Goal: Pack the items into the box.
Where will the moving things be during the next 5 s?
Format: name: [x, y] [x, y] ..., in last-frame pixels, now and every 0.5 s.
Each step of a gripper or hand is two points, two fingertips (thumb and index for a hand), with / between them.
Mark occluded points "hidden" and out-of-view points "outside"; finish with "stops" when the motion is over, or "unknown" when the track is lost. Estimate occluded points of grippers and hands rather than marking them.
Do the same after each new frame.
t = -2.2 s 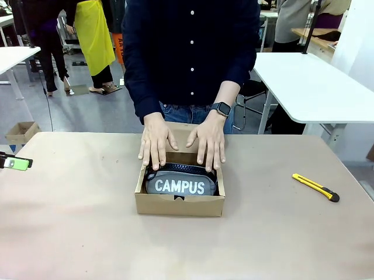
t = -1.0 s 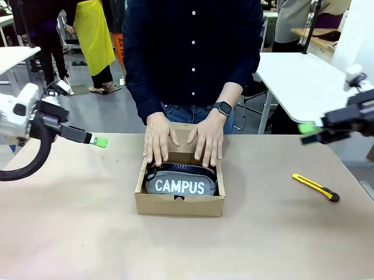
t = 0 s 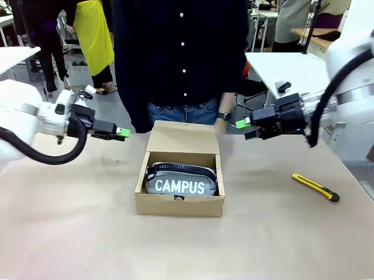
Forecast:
brown cardboard box with hinged lid: [181, 171] [181, 171] [181, 171] [181, 171] [181, 166] [181, 159] [181, 159] [181, 160] [181, 163] [181, 168] [180, 176]
hand on the right: [213, 132]/[217, 140] [212, 131]/[216, 140] [216, 131]/[220, 140] [219, 132]/[223, 140] [226, 131]/[230, 139] [234, 129]/[237, 138] [234, 128]/[236, 138] [230, 128]/[233, 138] [227, 128]/[230, 139] stops
robot's left gripper: [128, 135]/[123, 138] [144, 135]/[140, 144] [151, 135]/[148, 145] [152, 134]/[149, 144] [153, 127]/[153, 134] [150, 127]/[153, 132] [150, 128]/[153, 133] [151, 127]/[155, 129] [153, 126]/[159, 119] [146, 137]/[155, 126] [133, 140]/[144, 128]
robot's right gripper: [247, 137]/[239, 125] [225, 145]/[218, 129] [216, 149]/[209, 131] [214, 150]/[207, 132] [213, 136]/[209, 118] [216, 136]/[212, 119] [216, 138]/[212, 121] [215, 134]/[211, 120] [217, 129]/[211, 124] [220, 128]/[213, 129] [231, 140]/[226, 144]

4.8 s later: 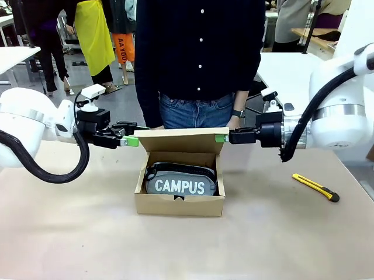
brown cardboard box with hinged lid: [181, 172] [180, 182] [180, 184] [180, 184] [180, 184] [180, 184] [180, 184] [180, 184] [180, 184] [180, 184] [188, 176]
hand on the left: [164, 135]/[158, 142] [163, 136]/[157, 143] [163, 137]/[157, 144] [164, 138]/[159, 145] outside outside outside outside outside [138, 143]/[140, 164] [180, 118]/[187, 131]
hand on the right: [225, 129]/[228, 139] [224, 131]/[228, 140] [224, 132]/[228, 141] [226, 133]/[231, 142] [229, 135]/[233, 143] [229, 135]/[233, 143] [229, 135]/[233, 143] [228, 134]/[233, 143] [228, 134]/[233, 143] [226, 151]/[231, 160] [238, 170]/[245, 181]
robot's left gripper: [139, 143]/[150, 131] [117, 132]/[128, 120] [132, 129]/[139, 115] [157, 169]/[166, 152] [150, 179]/[163, 162] [143, 188]/[159, 171] [137, 158]/[149, 140] [97, 127]/[104, 119] [66, 145]/[72, 145] [74, 144]/[81, 142] [74, 144]/[81, 142]
robot's right gripper: [222, 135]/[216, 137] [255, 140]/[251, 142] [236, 129]/[233, 132] [202, 150]/[202, 161] [200, 164]/[201, 179] [203, 159]/[204, 173] [224, 130]/[223, 139] [274, 141]/[272, 134] [301, 154]/[300, 142] [296, 152]/[296, 140] [296, 152]/[296, 140]

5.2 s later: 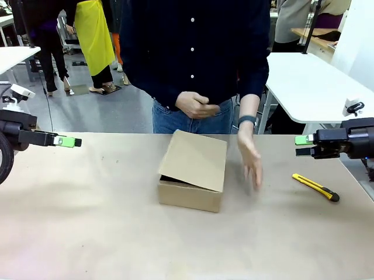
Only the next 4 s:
hand on the left: [208, 100]/[219, 108] [137, 166]/[163, 187] [148, 159]/[162, 174] [158, 151]/[160, 161] [166, 142]/[159, 147] [165, 126]/[160, 130] [165, 110]/[160, 114] outside outside
hand on the right: [246, 177]/[255, 189] [214, 121]/[209, 138] [218, 132]/[219, 146] [222, 143]/[229, 153] [225, 148]/[236, 156] [220, 130]/[227, 137] [216, 113]/[219, 119] [214, 124]/[218, 131] [213, 135]/[217, 143]

